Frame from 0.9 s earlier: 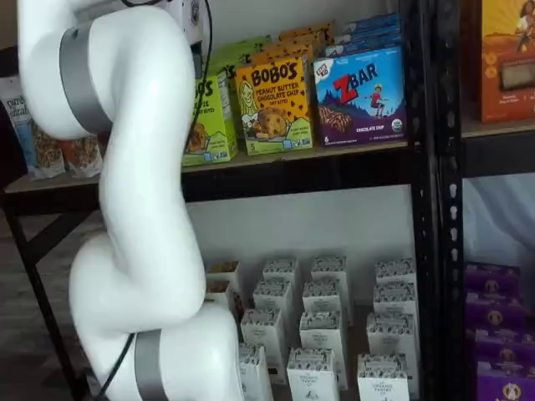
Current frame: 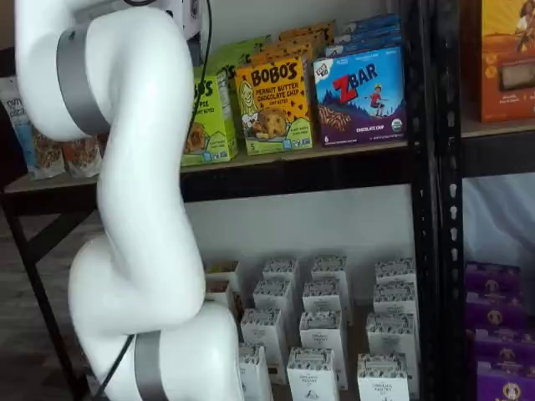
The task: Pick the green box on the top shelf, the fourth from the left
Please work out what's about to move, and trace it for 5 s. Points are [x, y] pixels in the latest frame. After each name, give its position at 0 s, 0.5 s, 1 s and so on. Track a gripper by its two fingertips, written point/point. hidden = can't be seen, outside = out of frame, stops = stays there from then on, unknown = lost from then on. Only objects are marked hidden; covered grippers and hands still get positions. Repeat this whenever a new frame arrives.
white gripper with black fingers: [171, 81]/[198, 74] [175, 83]/[201, 75] [180, 85]/[204, 77] [184, 87]/[208, 79] [187, 89]/[210, 81] [189, 92]/[213, 84] [190, 102]/[214, 94] [191, 107]/[214, 99] [193, 107]/[212, 101] [197, 107]/[207, 102] [198, 105]/[207, 100]

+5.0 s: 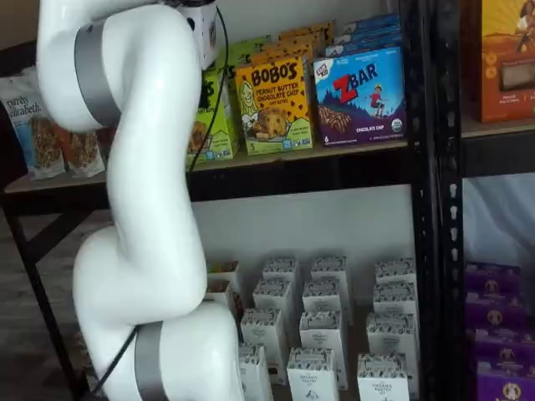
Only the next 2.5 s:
green Bobo's apple pie box: [199, 119] [198, 117] [189, 117] [179, 118] [176, 124] [176, 130]
white gripper with black fingers: [198, 105]/[207, 100] [197, 103]/[206, 98] [189, 103]/[199, 98] [180, 103]/[190, 98] [178, 109]/[188, 103] [181, 118]/[190, 110]

